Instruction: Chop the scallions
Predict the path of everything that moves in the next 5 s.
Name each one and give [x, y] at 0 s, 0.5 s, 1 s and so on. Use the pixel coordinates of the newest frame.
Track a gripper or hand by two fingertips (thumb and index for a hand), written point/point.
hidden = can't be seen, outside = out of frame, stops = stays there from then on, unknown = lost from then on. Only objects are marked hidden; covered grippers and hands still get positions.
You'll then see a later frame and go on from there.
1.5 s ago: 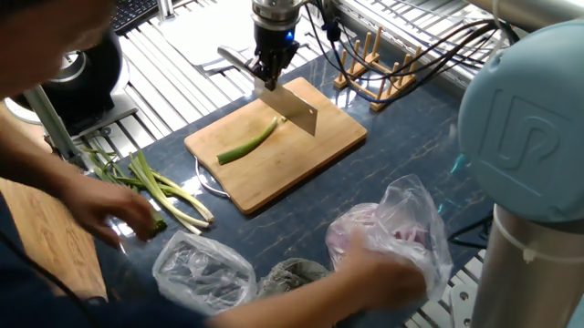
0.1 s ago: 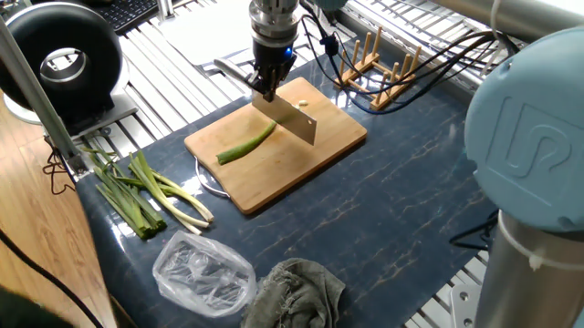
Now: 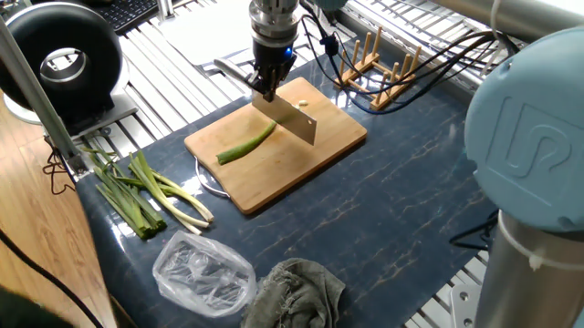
steel cleaver: [275, 106] [269, 104] [264, 102] [264, 102] [266, 104] [272, 102] [274, 101] [267, 101] [258, 107] stops
gripper: [268, 99]/[268, 99] [264, 100]/[264, 100] [257, 96]/[257, 95] [255, 93]/[255, 93] [258, 97]/[259, 96] [267, 97]/[268, 96] [268, 93]/[268, 93] [262, 92]/[262, 92] [252, 99]/[252, 98] stops

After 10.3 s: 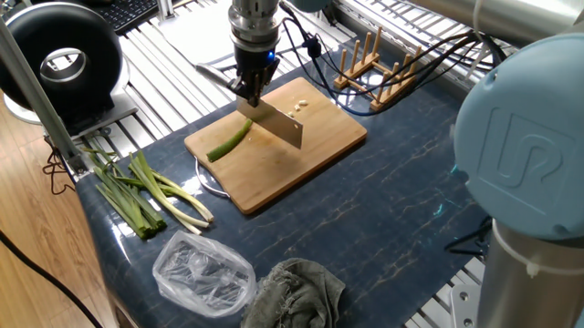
steel cleaver: [259, 111] [258, 112] [255, 113] [261, 103] [266, 94] [274, 91] [285, 89] [293, 88] stops
gripper: [253, 104]/[253, 103] [251, 104]/[252, 104] [246, 106]/[247, 106] [254, 95]/[254, 95] [259, 88]/[259, 88] [266, 83]/[267, 83] [277, 82]/[277, 81] [287, 81]/[288, 80] [292, 80]/[292, 80] stops

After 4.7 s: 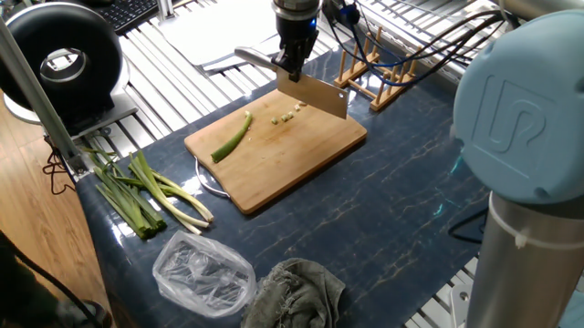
steel cleaver: [301, 87] [292, 87] [284, 87] [272, 87] [249, 91] [238, 95] [245, 96] [251, 95] [256, 92] [252, 95] [257, 101]
single scallion stalk: [234, 141] [234, 141] [234, 141] [234, 141] [237, 143] [252, 149] stops
hand on the left: outside outside outside [95, 173]/[108, 161] [222, 157]/[221, 143] [227, 163]/[228, 152] [186, 174]/[196, 163] [128, 211]/[142, 202] [42, 286]/[55, 283] [62, 281]/[75, 279] [67, 255]/[78, 252]
gripper: [295, 79]/[295, 79] [295, 80]/[295, 80] [294, 80]/[295, 80] [269, 79]/[269, 78] [240, 83]/[240, 82] [230, 86]/[230, 86] [234, 87]/[235, 86] [243, 86]/[243, 86] [249, 82]/[249, 82] [245, 84]/[245, 84] [250, 91]/[250, 90]

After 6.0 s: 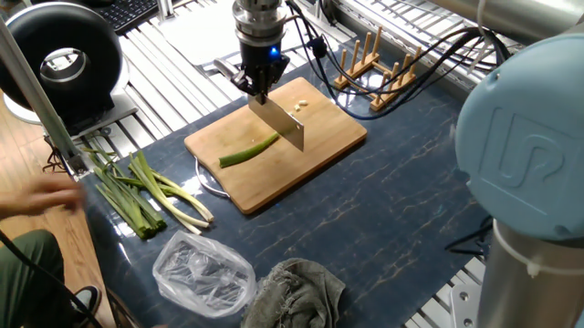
steel cleaver: [268, 112] [270, 109] [268, 108] [268, 111] [271, 118] [274, 124] [276, 128] [276, 129] [274, 130] [265, 124] [256, 120]
single scallion stalk: [251, 151] [251, 151] [251, 151] [251, 151] [251, 151] [251, 151] [251, 151] [249, 151] [245, 151] [234, 156] [232, 157]
hand on the left: [77, 202]/[84, 200] [106, 213]/[109, 202] [97, 213]/[102, 205] stops
gripper: [261, 101]/[262, 101] [262, 99]/[263, 99] [260, 97]/[260, 97] [260, 101]/[260, 100] [263, 107]/[263, 107] [269, 116]/[270, 115] [269, 118]/[270, 118] [269, 118]/[269, 118] [266, 118]/[267, 118] [259, 116]/[259, 115] [248, 108]/[248, 107]

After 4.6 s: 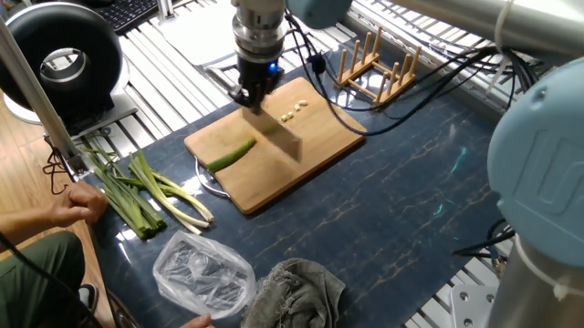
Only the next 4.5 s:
steel cleaver: [263, 122] [254, 119] [254, 122] [253, 127] [253, 128] [253, 128] [251, 131] [243, 130] [234, 125] [236, 121]
single scallion stalk: [232, 157] [232, 157] [232, 157] [232, 157] [232, 157] [232, 157] [230, 157] [219, 162] [209, 167] [218, 164]
hand on the left: [92, 214]/[100, 208] [92, 214]/[100, 208] [92, 214]/[100, 208] [92, 214]/[100, 208] [92, 214]/[100, 208] [91, 214]/[100, 208] [91, 214]/[100, 208] [90, 214]/[100, 208] [133, 202]/[138, 183] [185, 179]/[187, 162]
gripper: [256, 112]/[256, 112] [246, 108]/[247, 108] [246, 111]/[247, 111] [246, 117]/[246, 117] [246, 118]/[246, 118] [246, 120]/[246, 120] [243, 122]/[243, 122] [231, 120]/[231, 119] [223, 114]/[224, 114] [229, 111]/[229, 111]

